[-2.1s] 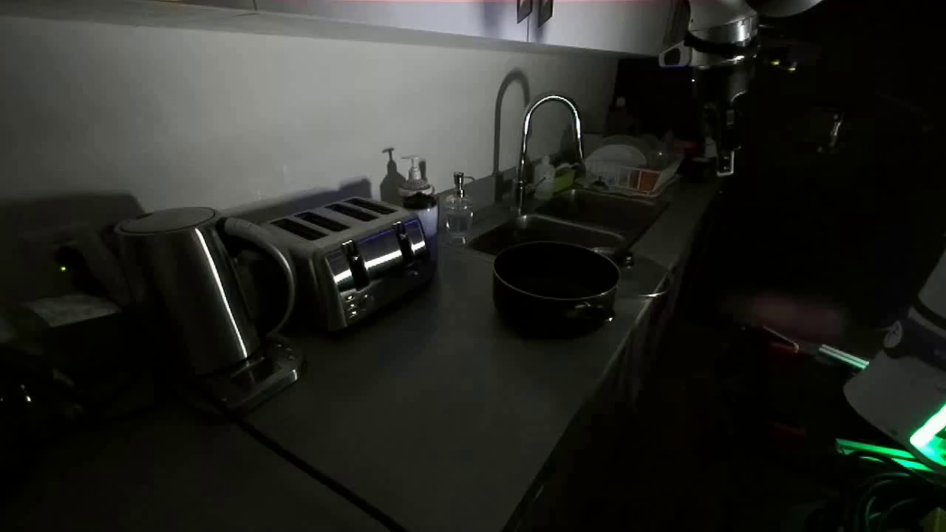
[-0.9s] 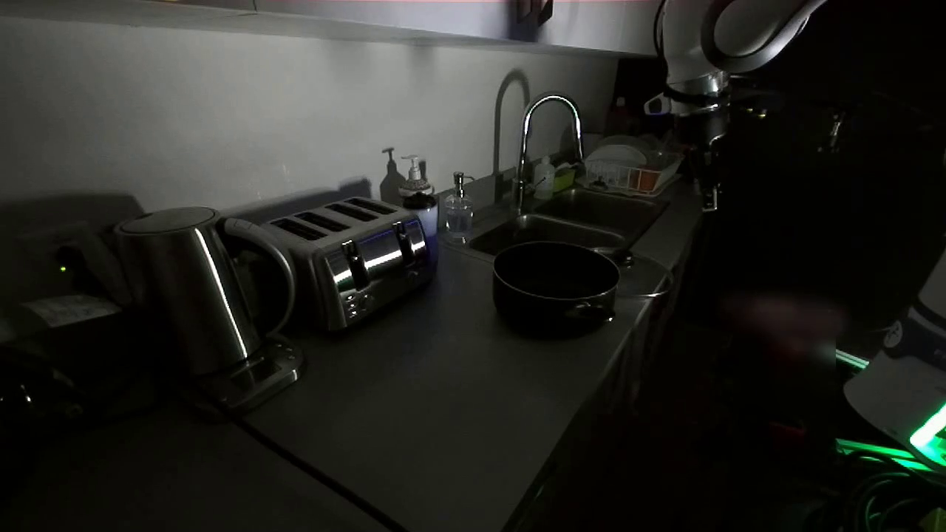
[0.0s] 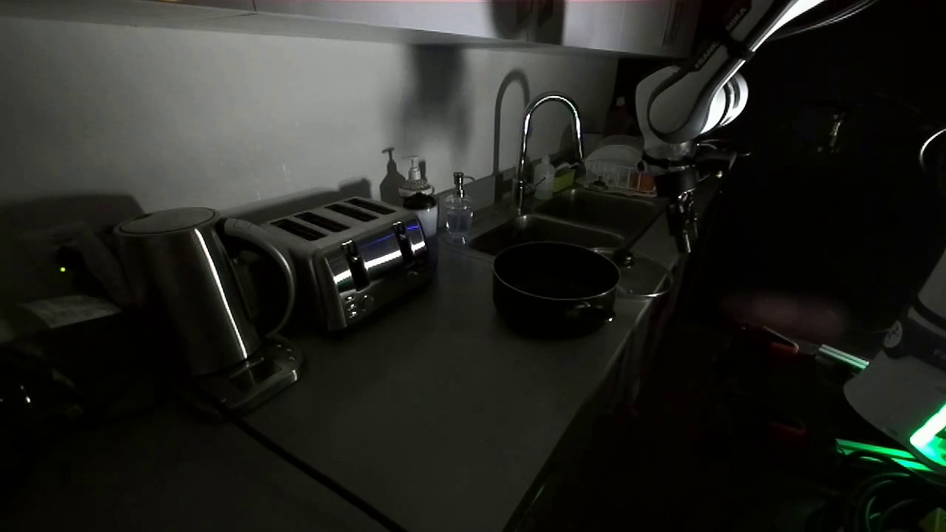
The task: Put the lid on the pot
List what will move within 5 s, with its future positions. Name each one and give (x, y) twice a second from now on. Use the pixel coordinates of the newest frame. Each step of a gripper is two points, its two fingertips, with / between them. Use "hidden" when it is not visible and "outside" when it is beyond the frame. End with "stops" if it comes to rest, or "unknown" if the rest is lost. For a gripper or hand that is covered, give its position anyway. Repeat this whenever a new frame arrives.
glass pot lid: (625, 272) (625, 272) (625, 272) (625, 272) (625, 272) (625, 271) (624, 268) (626, 251) (612, 232) (598, 213) (584, 202)
robot gripper: (684, 254)/(693, 242) (661, 257)/(676, 244) (639, 260)/(661, 246) (627, 263)/(653, 248) (622, 265)/(643, 253) (621, 265)/(636, 257) (622, 261)/(632, 257) (630, 244)/(640, 241) (617, 225)/(625, 222) (603, 206)/(610, 202) (589, 194)/(595, 190)

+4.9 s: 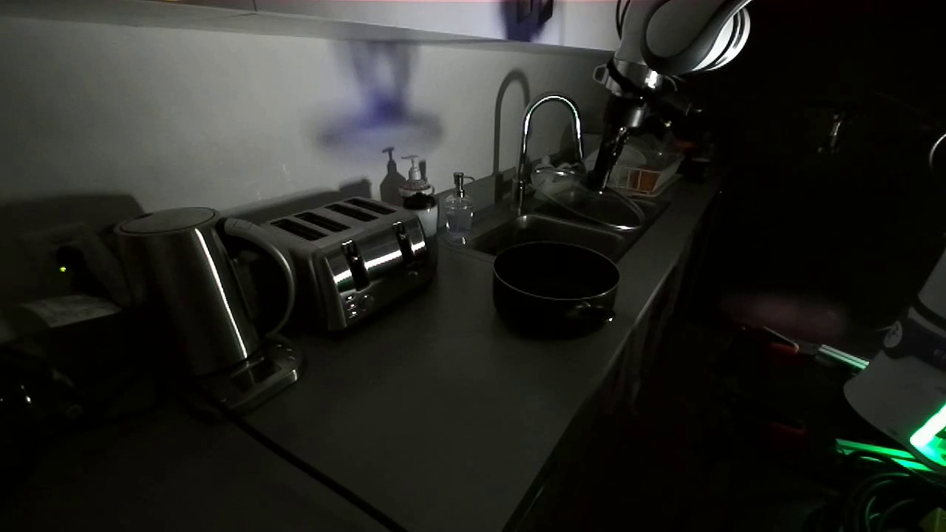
glass pot lid: (588, 199) (572, 209) (571, 228) (572, 243) (568, 249) (565, 255) (561, 259) (559, 263) stops
robot gripper: (593, 192)/(599, 188) (579, 200)/(583, 195) (578, 219)/(581, 213) (578, 233)/(581, 227) (574, 241)/(577, 235) (569, 250)/(572, 244) (565, 257)/(568, 251) (560, 263)/(563, 257) (557, 267)/(560, 261) stops

